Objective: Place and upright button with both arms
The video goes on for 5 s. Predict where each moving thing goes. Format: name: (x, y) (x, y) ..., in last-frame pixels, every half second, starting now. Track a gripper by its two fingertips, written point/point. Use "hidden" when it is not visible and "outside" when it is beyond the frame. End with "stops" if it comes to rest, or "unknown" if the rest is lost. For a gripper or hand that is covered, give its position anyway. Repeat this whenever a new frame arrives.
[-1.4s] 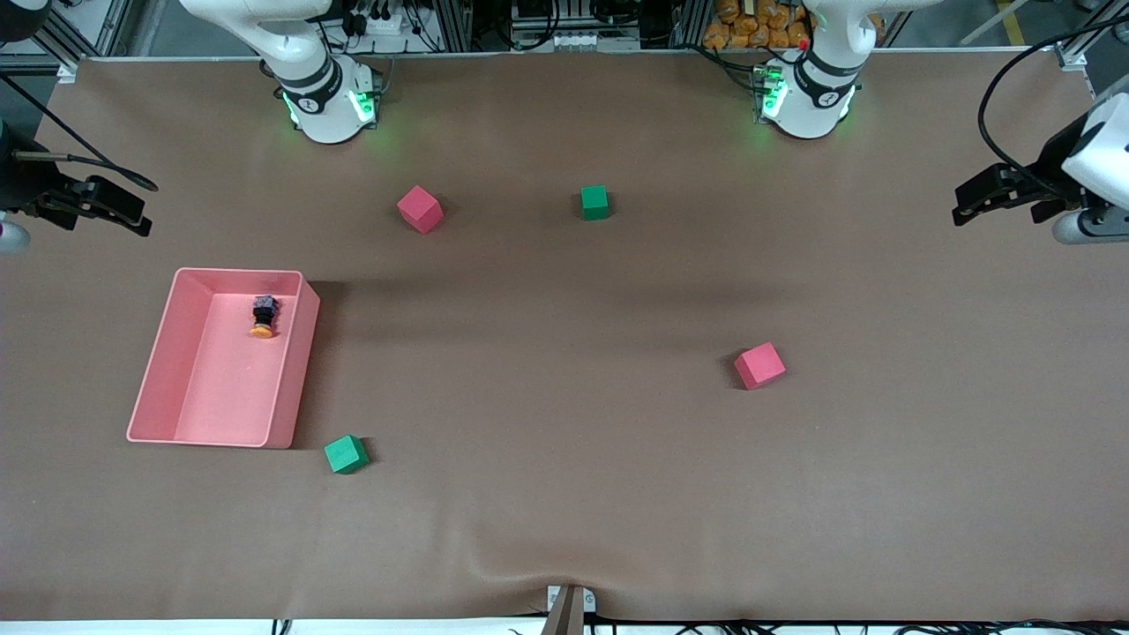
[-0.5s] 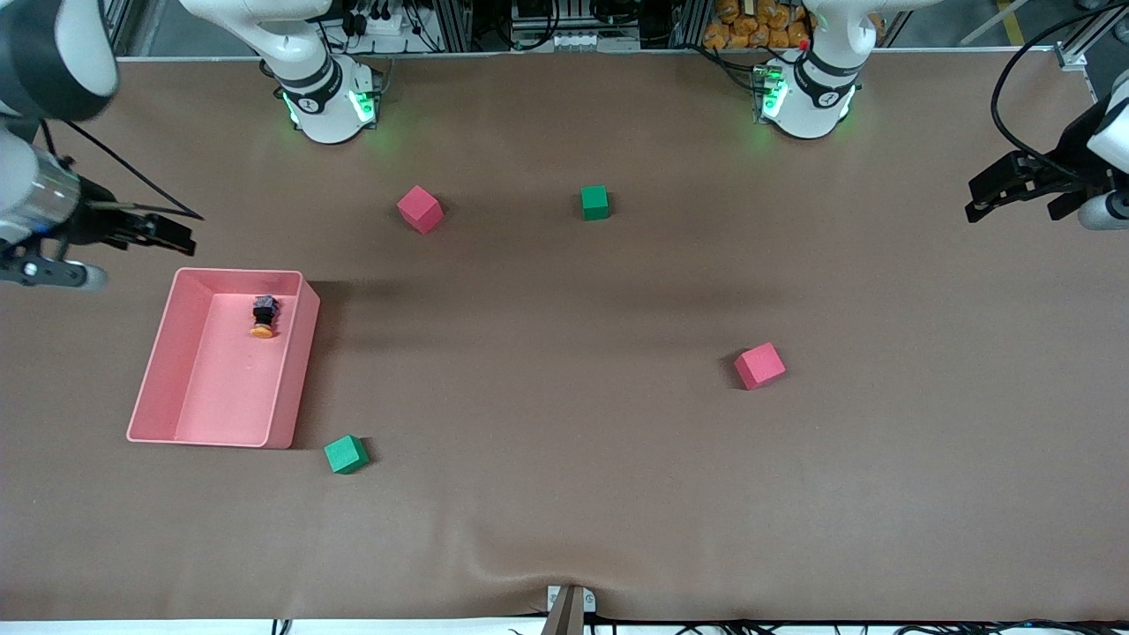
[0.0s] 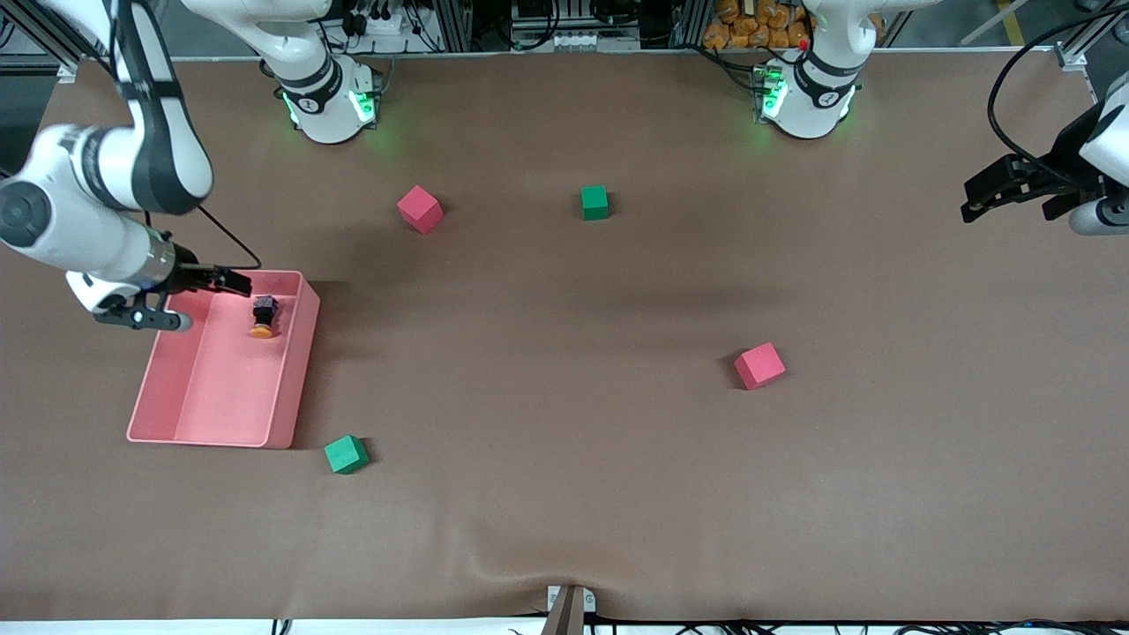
black push button with orange cap: (265, 316) (265, 316) (265, 316) (265, 316) (265, 316) (252, 326) (231, 345) (325, 353) (463, 340) (569, 330) (595, 333)
robot's left gripper: (967, 217)/(1042, 214) (967, 216)/(1042, 213) (969, 216)/(1045, 213) (969, 216)/(1045, 213) (966, 219)/(1042, 216) (967, 220)/(1042, 216) (966, 220)/(1041, 217) (965, 219)/(1040, 215) (964, 220)/(1038, 217) (952, 223)/(1024, 220) (921, 236)/(990, 236)
robot's right gripper: (197, 288)/(246, 293) (218, 307)/(261, 311) (232, 302)/(274, 306) (244, 305)/(283, 306) (256, 305)/(276, 305) (248, 317)/(267, 316) (215, 341)/(237, 336) (302, 362)/(323, 348) (456, 351)/(473, 336) (553, 324)/(573, 317) (585, 322)/(608, 320)

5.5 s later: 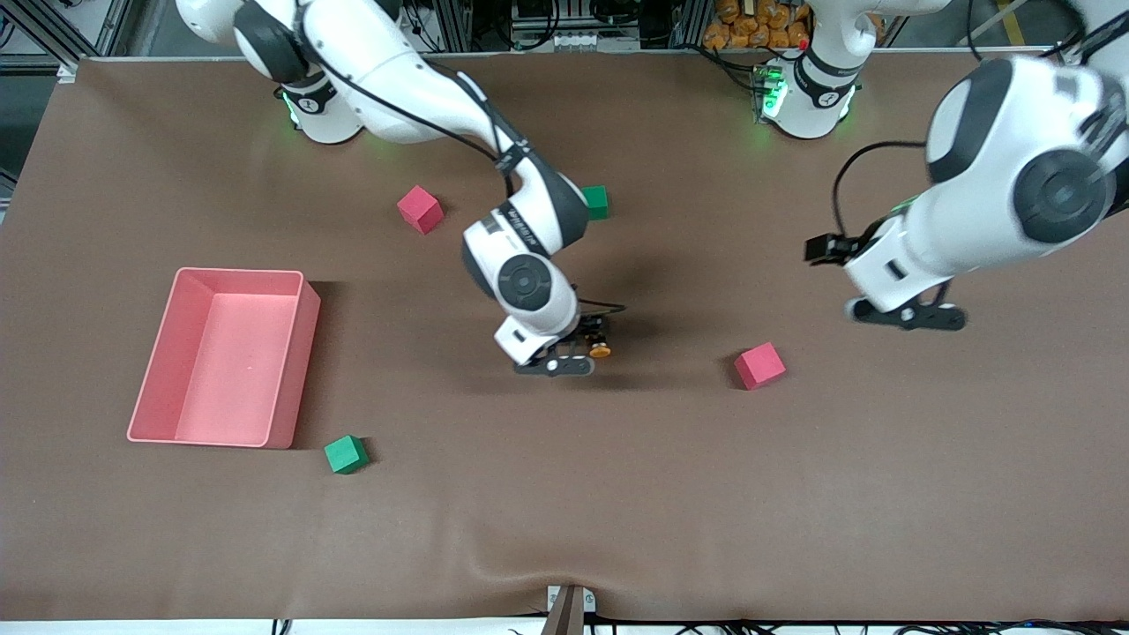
robot's left gripper: (812, 261)/(875, 267) (701, 296)/(758, 299) (636, 328)/(688, 327) (605, 341)/(655, 337) (586, 354)/(633, 349) (581, 345)/(617, 341) (575, 335)/(607, 332) (575, 332)/(604, 329) (584, 325)/(603, 323) (579, 325)/(599, 321) (565, 331)/(585, 322)
robot's right gripper: (544, 333)/(591, 333) (399, 353)/(453, 350) (222, 330)/(280, 318) (131, 268)/(191, 260) (76, 219)/(140, 224) (22, 199)/(94, 209) (27, 214)/(102, 222) (33, 225)/(109, 230) (2, 223)/(66, 232) (28, 228)/(99, 233) (27, 228)/(97, 233)

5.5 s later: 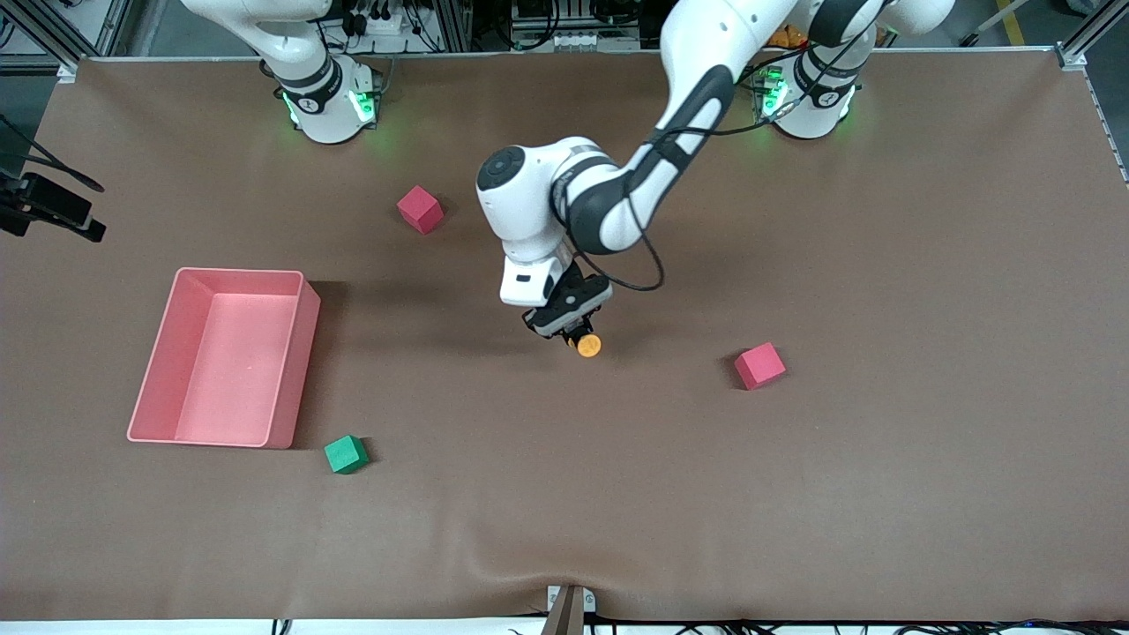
black push button with orange cap: (587, 344) (567, 340) (553, 339) (549, 337) stops
robot's left gripper: (567, 341)/(586, 329) (552, 343)/(570, 332) (541, 349)/(560, 341) (539, 347)/(558, 341) (523, 337)/(561, 327) (495, 294)/(535, 277) (495, 258)/(536, 232) (600, 299)/(651, 265) (791, 359)/(843, 323) (915, 359)/(974, 332) (999, 265)/(1067, 248)

